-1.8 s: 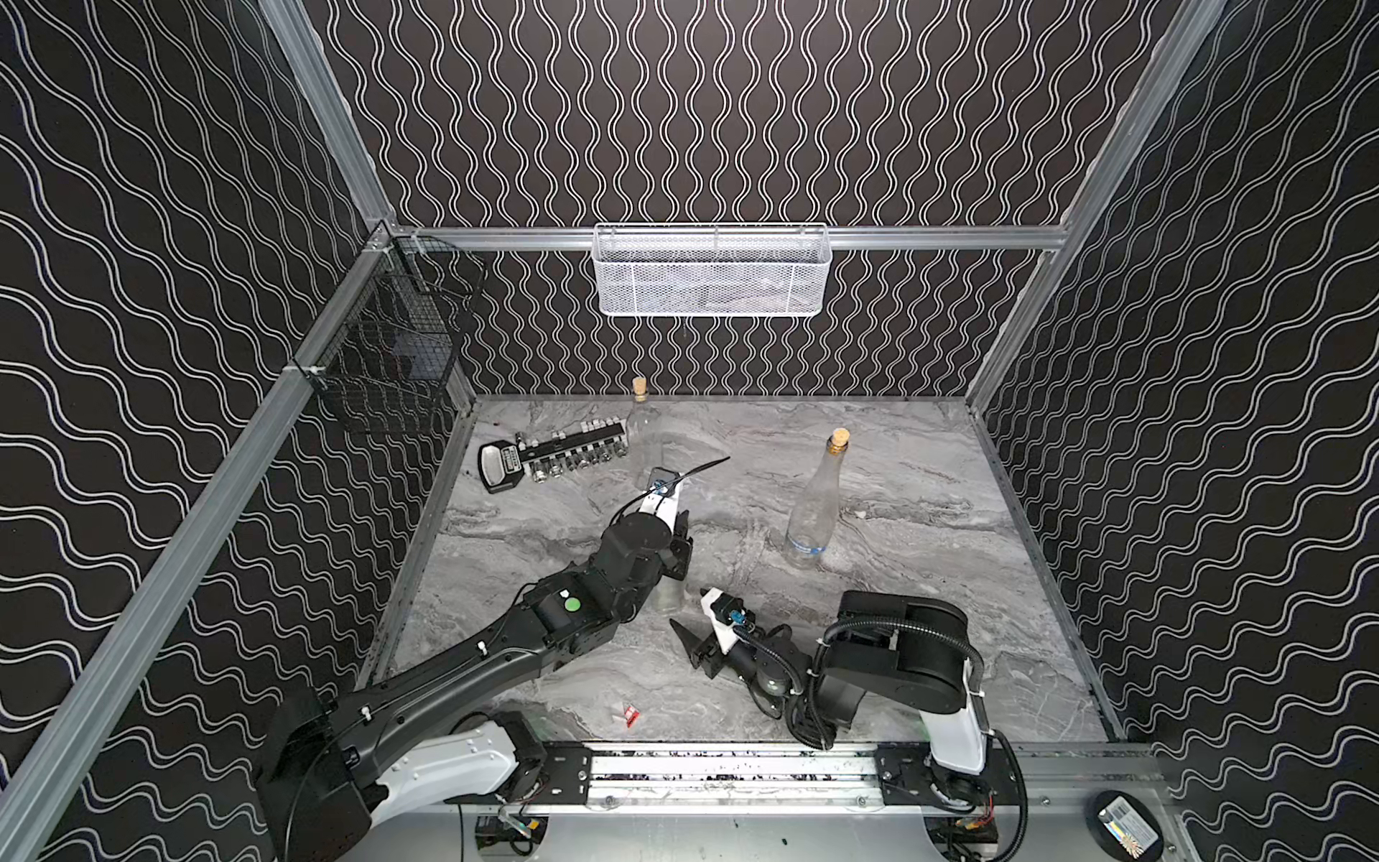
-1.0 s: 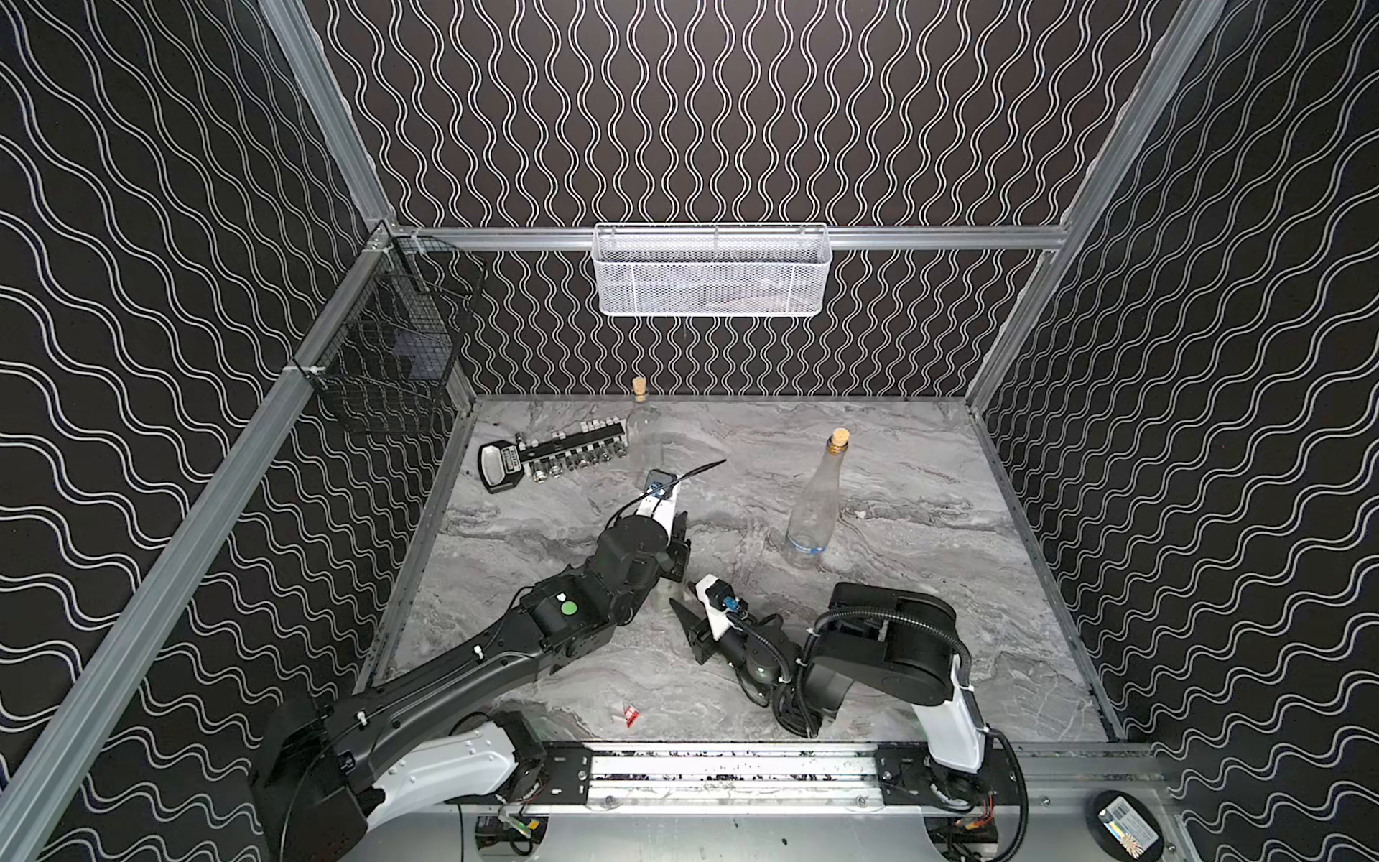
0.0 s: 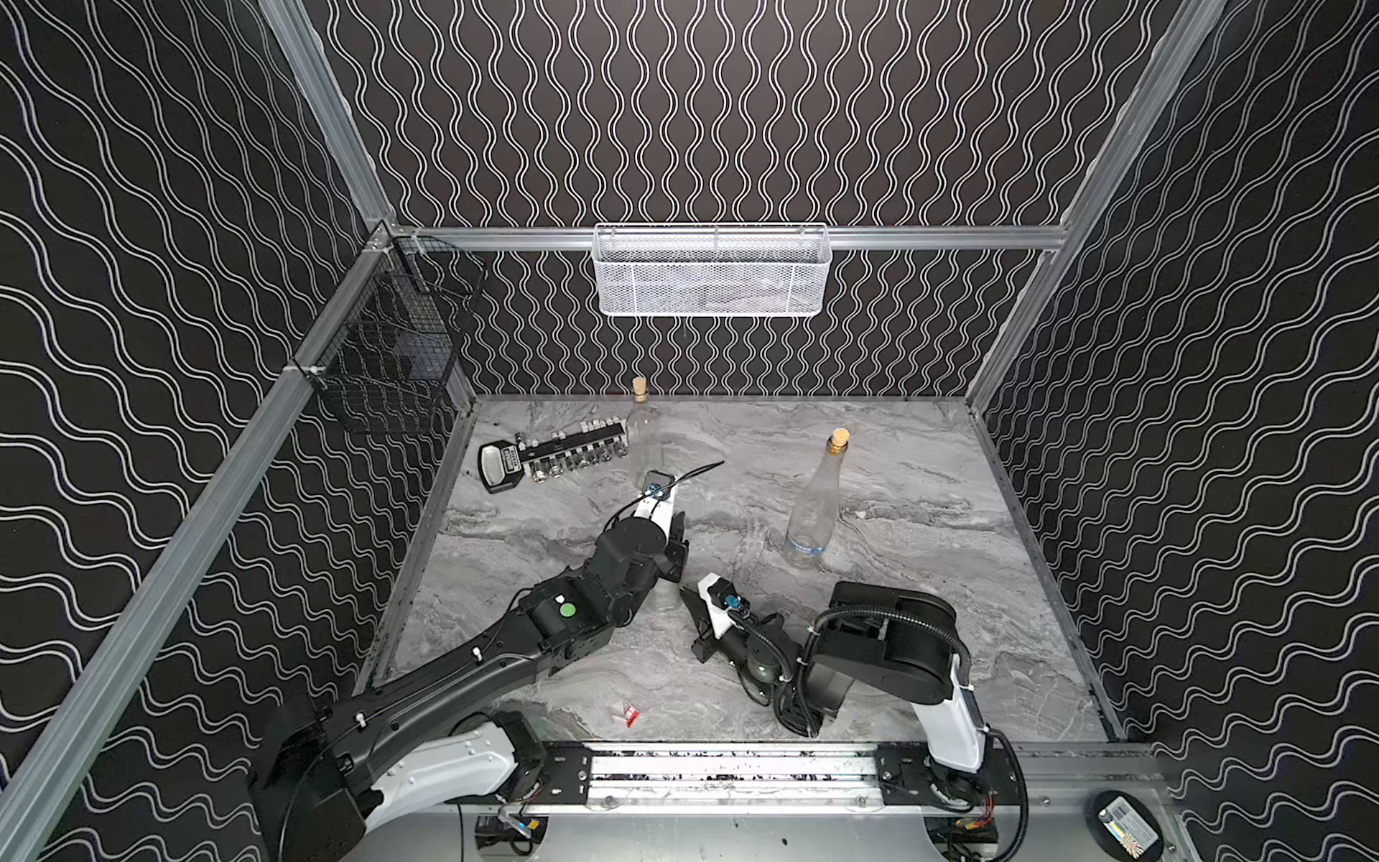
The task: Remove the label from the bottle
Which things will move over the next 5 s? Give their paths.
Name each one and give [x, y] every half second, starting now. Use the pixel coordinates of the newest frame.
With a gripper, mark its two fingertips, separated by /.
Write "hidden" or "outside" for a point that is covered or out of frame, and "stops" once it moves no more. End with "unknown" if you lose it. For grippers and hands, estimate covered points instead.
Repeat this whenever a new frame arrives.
robot's left gripper: [666, 510]/[683, 515] [669, 513]/[686, 520] [681, 514]/[698, 523] [684, 514]/[701, 523] [688, 512]/[704, 521] [690, 512]/[706, 522] [689, 514]/[705, 524] [691, 515]/[706, 526] stops
robot's right gripper: [682, 592]/[683, 591] [690, 593]/[691, 592] [693, 594]/[694, 593] [696, 595]/[697, 594] [699, 595]/[701, 594] [700, 593]/[702, 592] stops

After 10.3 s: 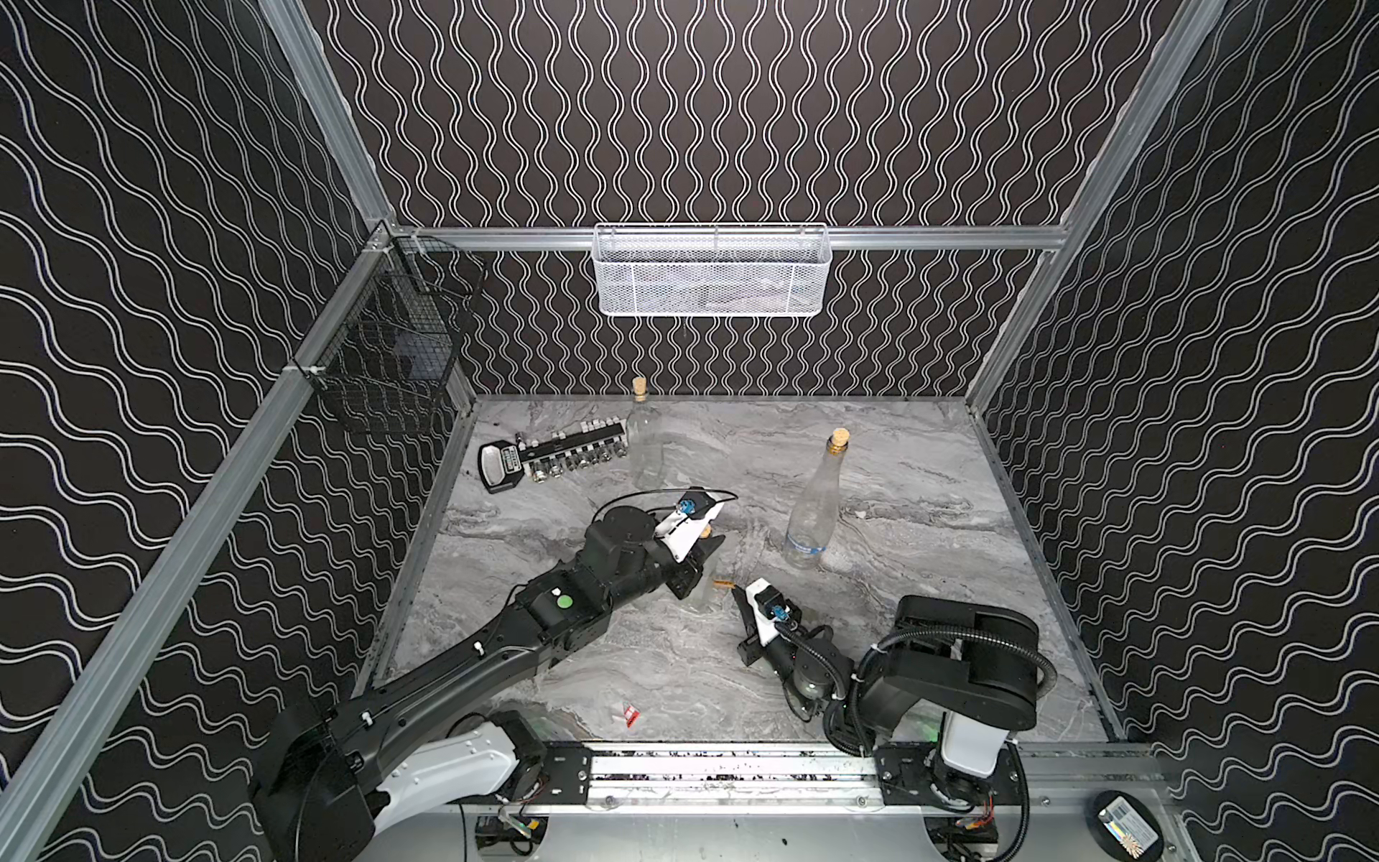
orange label: [724, 582] [726, 582] [728, 580] [728, 578] [731, 577] [733, 575] [733, 575] [735, 575] [737, 575] [750, 575] [758, 584]

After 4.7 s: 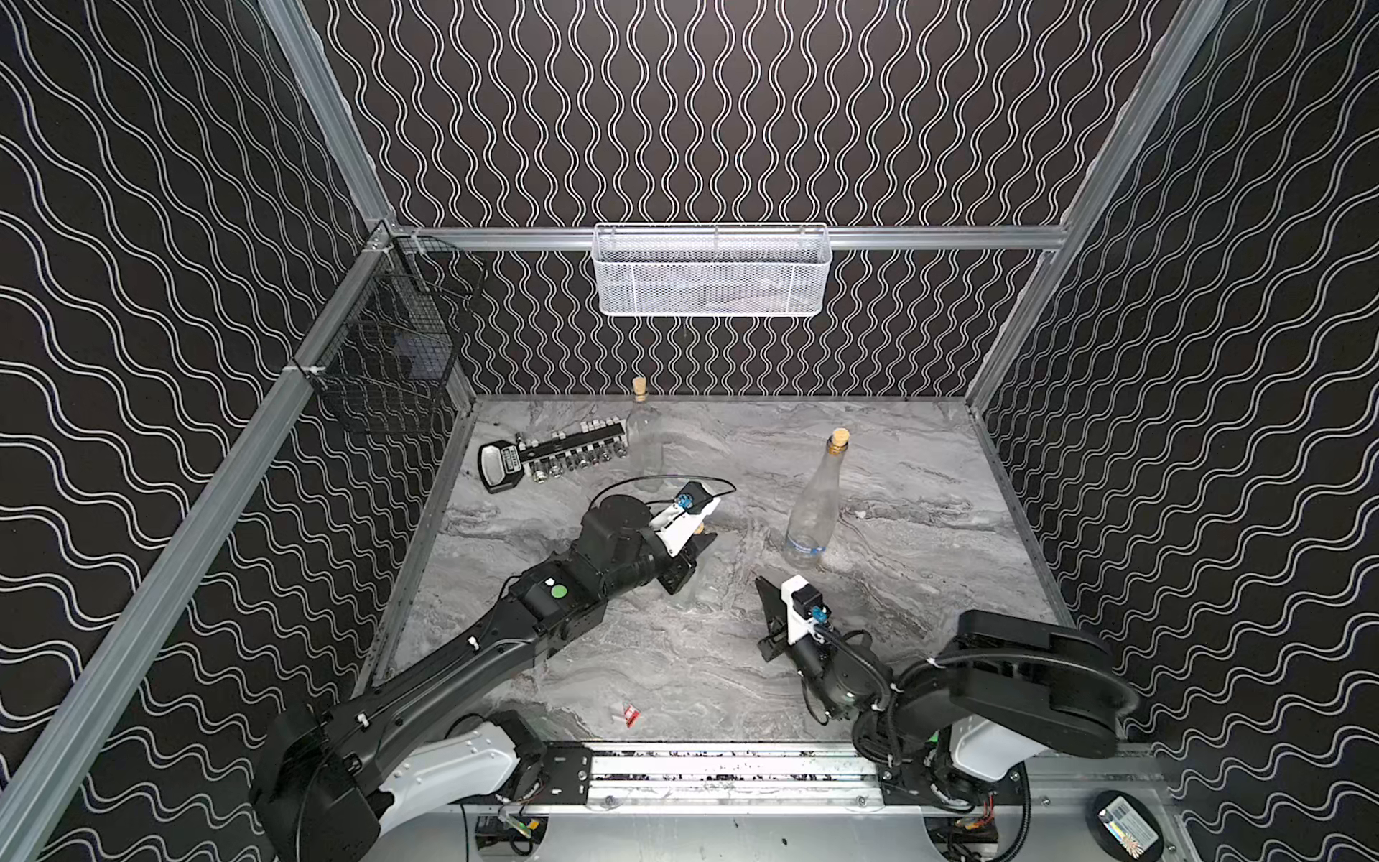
slim clear corked bottle: [698, 573] [710, 599] [717, 615] [701, 564] [646, 496] [638, 487] [655, 481] stops
orange label: [756, 575] [759, 591] [768, 605] [776, 607] [773, 608] [773, 603] [771, 601] [770, 600] [768, 599] [763, 609] [745, 662]
robot's left gripper: [702, 521]/[714, 536] [724, 554]/[731, 573] [738, 597]/[736, 621] [726, 525]/[735, 543] [656, 437]/[673, 444] [636, 425]/[653, 429] [647, 427]/[664, 431] [651, 427]/[667, 431] [630, 414]/[685, 429] [596, 398]/[659, 414] [534, 487]/[601, 499]
robot's right gripper: [757, 581]/[759, 580] [755, 588]/[756, 587] [774, 619]/[775, 618] [783, 610]/[784, 609] [779, 621]/[780, 620] [776, 615]/[778, 615] [774, 614]/[776, 613] [774, 612]/[775, 611] [771, 608]/[773, 607] [770, 616]/[771, 615] [753, 673]/[754, 672]

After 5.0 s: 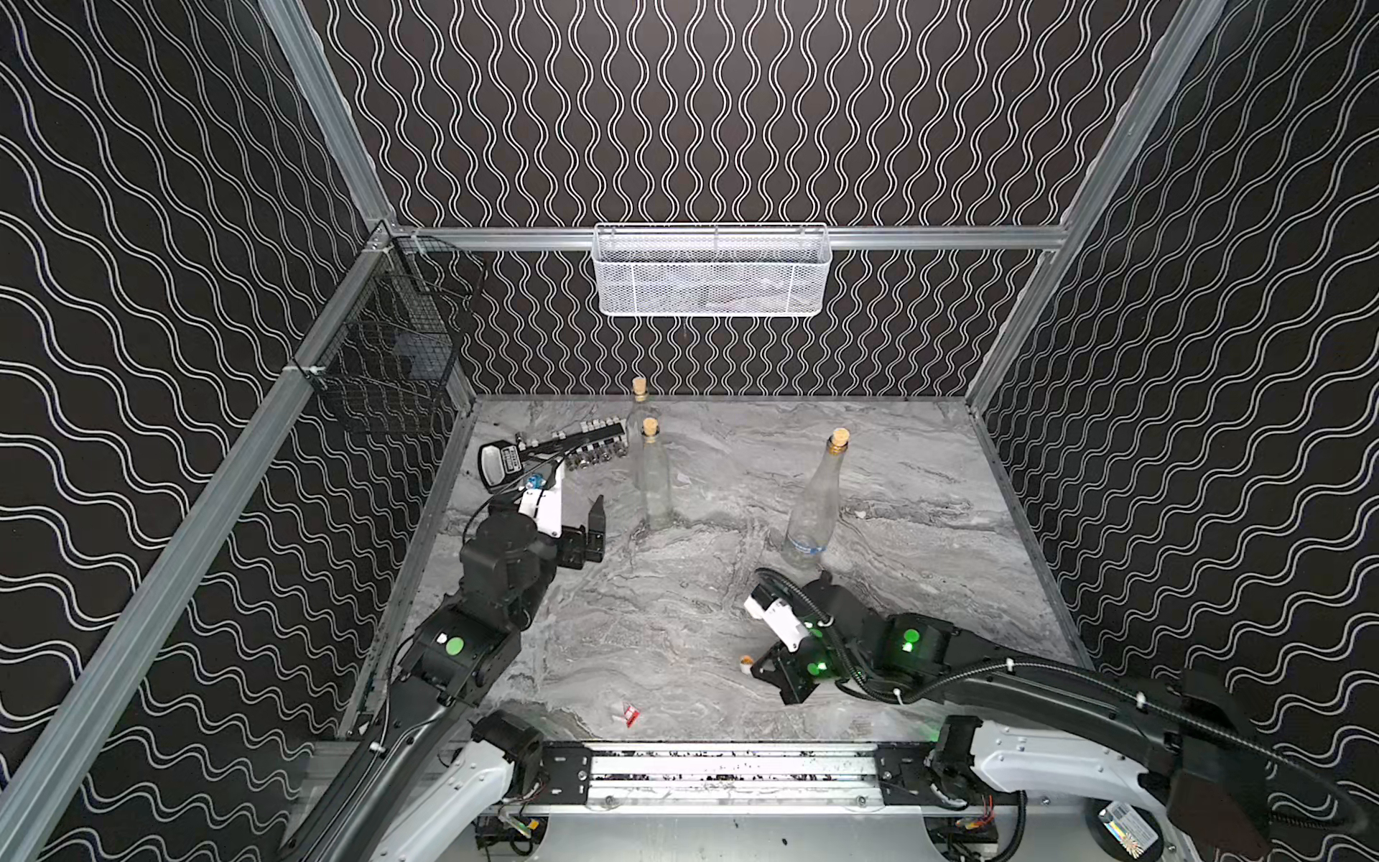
orange label: [745, 662] [717, 694] hidden hidden hidden hidden hidden hidden hidden hidden [730, 687]
robot's left gripper: [534, 487]/[601, 499] [505, 498]/[575, 503] stops
robot's right gripper: [753, 673]/[754, 672] [726, 704]/[727, 702] [716, 708]/[718, 705] [707, 717]/[714, 707] [693, 726]/[704, 711] [702, 712]/[712, 697] [731, 684]/[741, 671] [731, 695]/[740, 681] [726, 703]/[735, 688] [711, 714]/[721, 697] [721, 640]/[737, 623]

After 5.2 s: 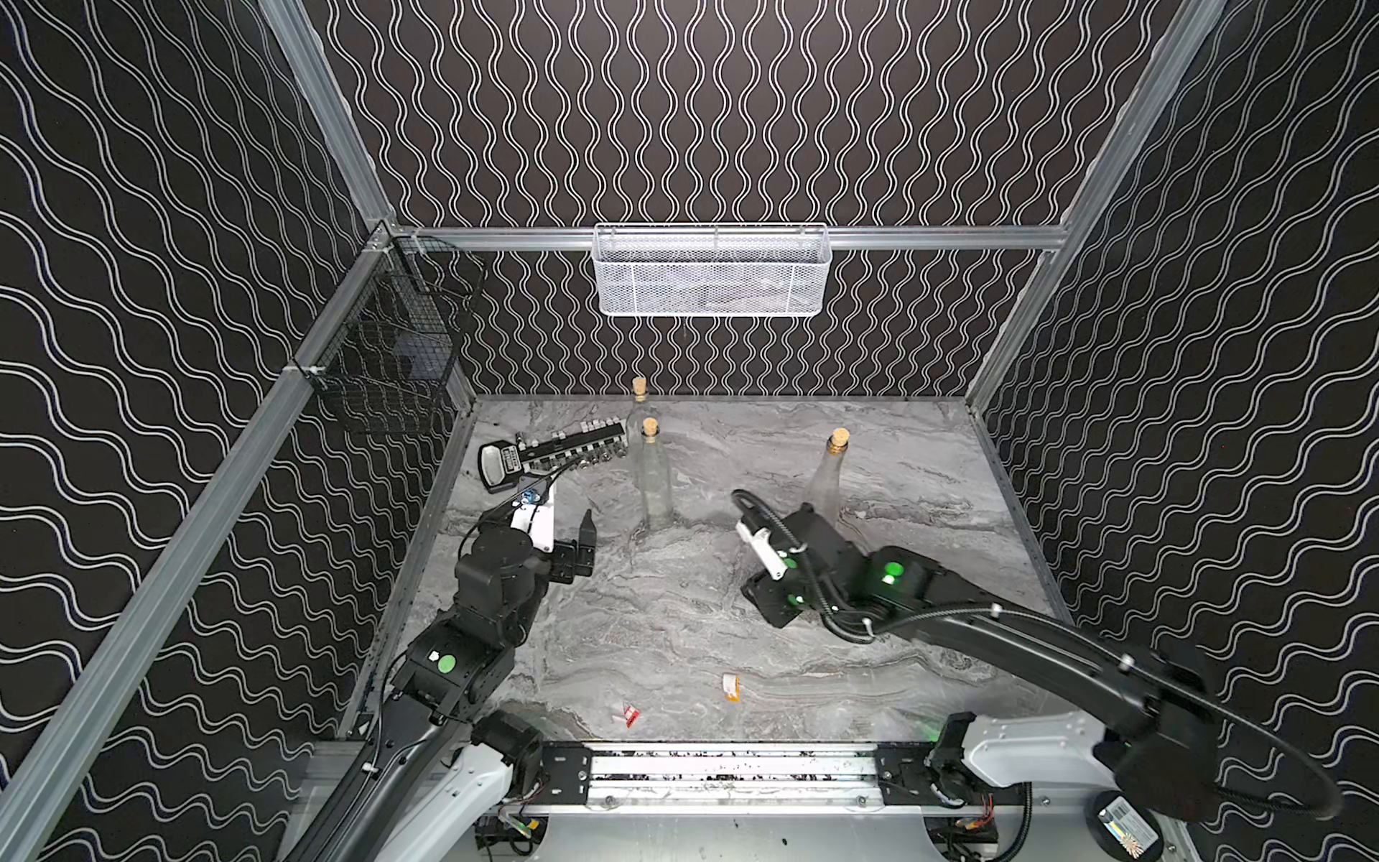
teardrop corked bottle with blue label: [817, 504] [817, 504] [817, 504] [817, 504] [817, 504] [817, 504] [817, 506] [809, 508] [791, 506] [715, 530] [687, 530]
robot's left gripper: [521, 502]/[589, 513] [578, 497]/[637, 526] [646, 499]/[686, 548] [744, 485]/[774, 547] [798, 452]/[834, 504] [829, 443]/[862, 492] [846, 446]/[868, 482] [854, 460]/[862, 473] [818, 446]/[830, 460] [730, 465]/[746, 476] [700, 475]/[715, 485]
robot's right gripper: [742, 593]/[765, 576] [798, 561]/[832, 550] [850, 531]/[894, 538] [858, 541]/[892, 556] [858, 553]/[890, 566] [855, 558]/[888, 569] [854, 560]/[887, 569] [852, 561]/[886, 571] [843, 564]/[867, 566] [812, 588]/[823, 575] [766, 628]/[779, 602]

